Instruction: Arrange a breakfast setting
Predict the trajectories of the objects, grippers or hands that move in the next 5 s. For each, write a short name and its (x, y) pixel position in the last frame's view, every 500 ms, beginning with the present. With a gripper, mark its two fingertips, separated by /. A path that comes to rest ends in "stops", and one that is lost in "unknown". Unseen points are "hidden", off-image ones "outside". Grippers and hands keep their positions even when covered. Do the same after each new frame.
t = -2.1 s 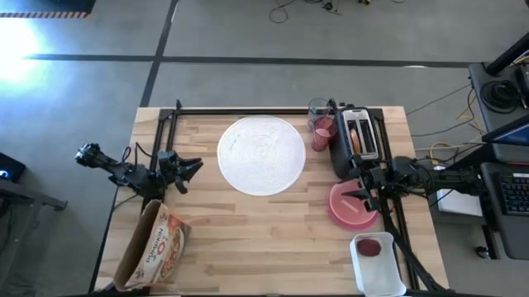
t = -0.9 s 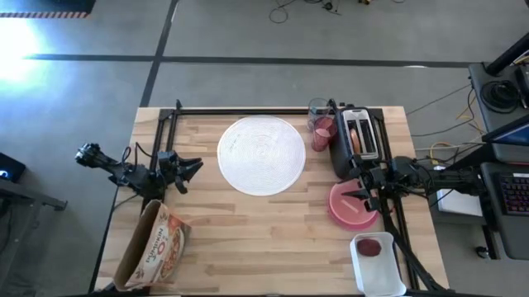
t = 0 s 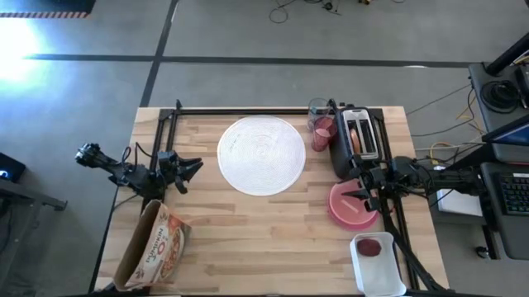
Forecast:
robot's left gripper: (202, 160)/(203, 163) (202, 160)/(203, 163) (202, 160)/(203, 163) (202, 160)/(203, 163) (201, 158)/(202, 161) (197, 157)/(198, 160) (199, 158)/(200, 162) (189, 166)/(192, 170) (182, 181)/(185, 185) (170, 185)/(179, 194) (161, 199)/(172, 206)

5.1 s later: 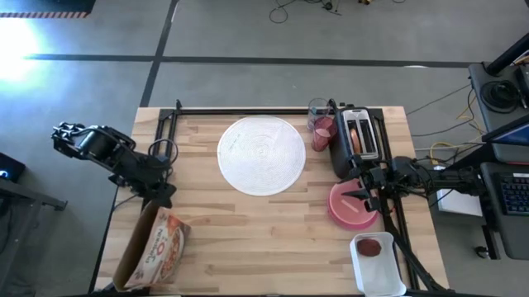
cereal box: (154, 247) (152, 253) (151, 253) (152, 254) (151, 253) (151, 254) (151, 255) (162, 234) (172, 214) (175, 189) (171, 157)
robot's left gripper: (159, 201)/(171, 207) (156, 205)/(170, 210) (150, 204)/(165, 207) (145, 214)/(162, 216) (139, 224)/(157, 228) (140, 234)/(154, 239) (157, 233)/(157, 233) (170, 212)/(170, 212) (178, 183)/(178, 183) (183, 163)/(183, 163) (175, 132)/(175, 132)

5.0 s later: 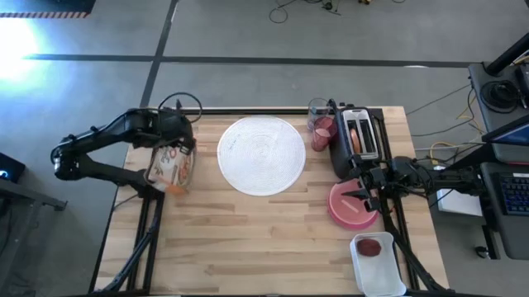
cereal box: (171, 159) (171, 136) (173, 132) (175, 124) (175, 121) (174, 121) stops
robot's left gripper: (176, 134)/(176, 134) (177, 112)/(177, 112) (182, 105)/(182, 105) (183, 96)/(183, 96) (182, 92)/(182, 92) (180, 93)/(182, 94) (173, 91)/(182, 94) (172, 84)/(181, 86) (179, 85)/(187, 88) (207, 105)/(215, 109) (217, 116)/(225, 120)

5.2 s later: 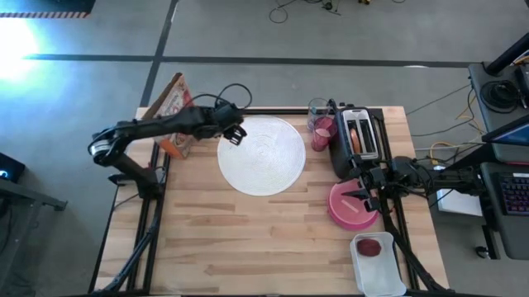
round white placemat: (261, 155) (261, 155) (261, 155) (261, 155) (259, 160) (257, 167) (256, 171) (256, 171) (255, 172) (255, 180) (254, 190)
robot's left gripper: (222, 123)/(229, 127) (230, 135)/(236, 139) (243, 147)/(247, 151) (246, 158)/(251, 162) (242, 176)/(246, 180) (239, 187)/(243, 191) (251, 171)/(255, 175) (252, 176)/(256, 180) (251, 190)/(255, 194) (248, 212)/(251, 218) (247, 221)/(250, 226)

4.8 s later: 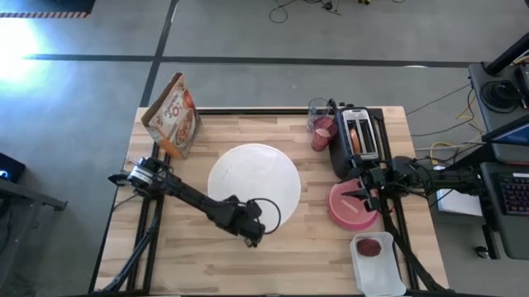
robot's left gripper: (246, 219)/(250, 224) (252, 206)/(255, 211) (252, 204)/(255, 209) (253, 209)/(257, 214) (254, 195)/(258, 201) (232, 190)/(240, 202) (238, 192)/(245, 204) (256, 187)/(258, 200) (259, 190)/(260, 202) (260, 202)/(258, 217) (262, 194)/(260, 208)

